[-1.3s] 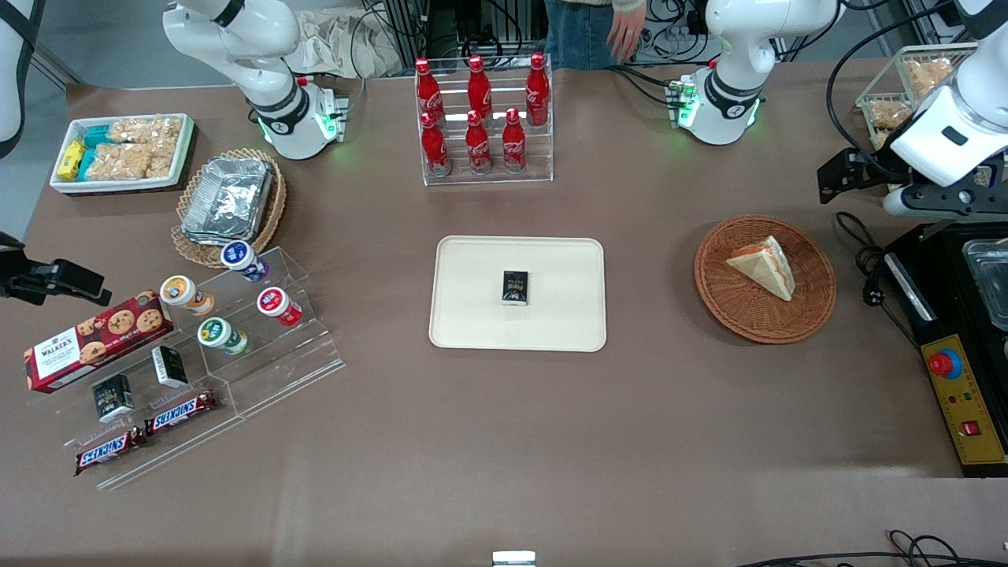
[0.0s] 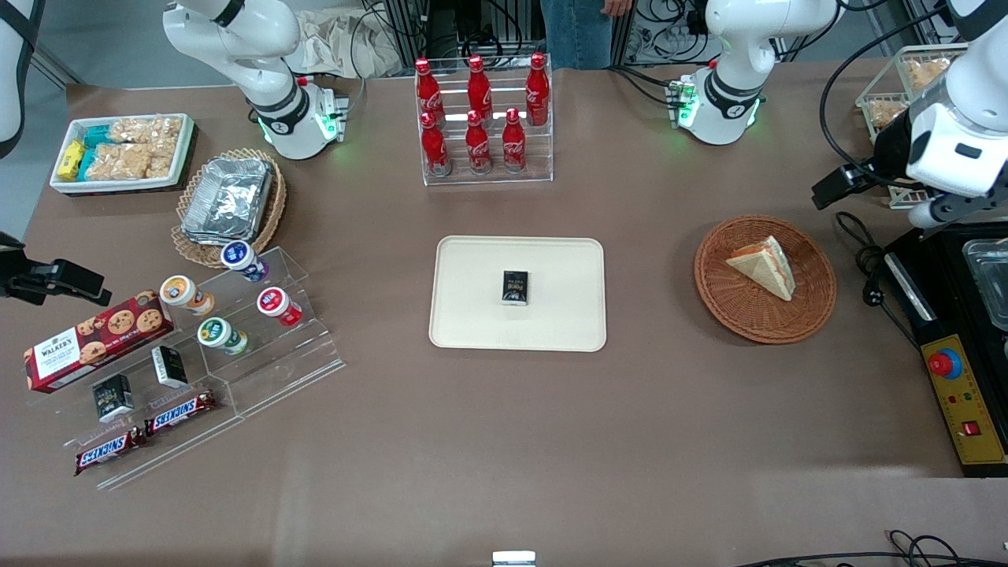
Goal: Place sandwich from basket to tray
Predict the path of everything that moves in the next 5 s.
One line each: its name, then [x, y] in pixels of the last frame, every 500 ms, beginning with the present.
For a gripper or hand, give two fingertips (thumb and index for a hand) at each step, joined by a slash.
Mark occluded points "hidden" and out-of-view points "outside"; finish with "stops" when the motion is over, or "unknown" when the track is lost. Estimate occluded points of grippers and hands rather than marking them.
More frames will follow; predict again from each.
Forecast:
triangular sandwich: [764, 266] [764, 266] [764, 266] [764, 266] [764, 266] [764, 266] [764, 266] [765, 263] [772, 249] [737, 248] [669, 258]
person's hand: [603, 11]/[613, 19] [573, 30]/[583, 39] [557, 47]/[553, 57] [547, 48]/[536, 57] [552, 37]/[542, 46] [562, 23]/[554, 33] [572, 15]/[565, 26] [579, 15]/[572, 28] stops
gripper: [818, 206]/[873, 185] [808, 231]/[850, 196] [779, 237]/[815, 204] [771, 243]/[802, 211] [762, 261]/[790, 231] [759, 268]/[785, 238] [755, 270]/[778, 240] [759, 268]/[768, 256] [778, 256]/[786, 248] [743, 225]/[754, 221] [671, 221]/[682, 222]

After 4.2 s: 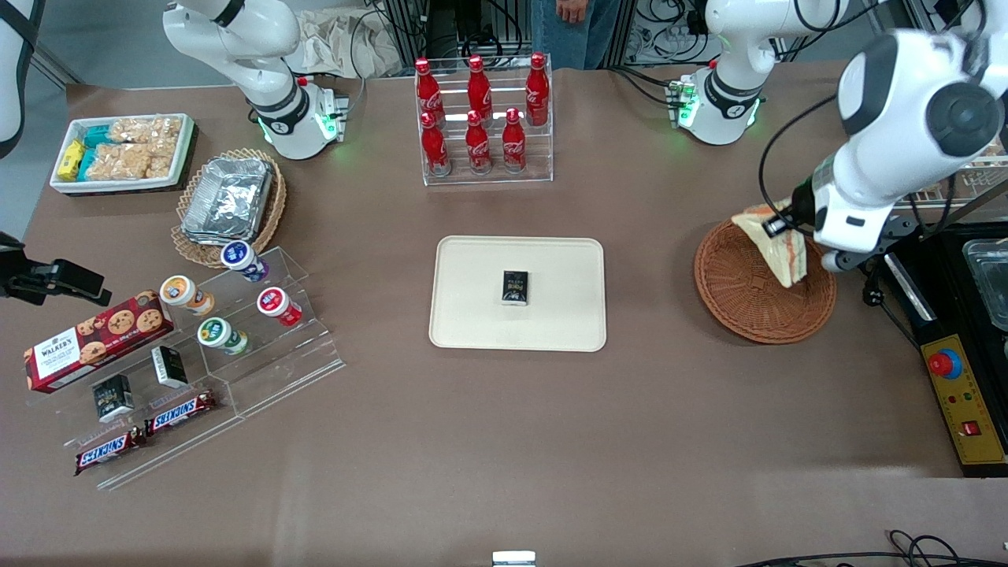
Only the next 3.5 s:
triangular sandwich: [775, 243] [706, 253] [638, 262] [600, 278] [592, 285] stops
gripper: [770, 234]/[779, 228] [706, 219]/[717, 217] [639, 231]/[650, 233] [601, 247]/[610, 249] [589, 263]/[598, 263] [584, 269]/[602, 269] [595, 275]/[645, 270] [705, 255]/[767, 253]

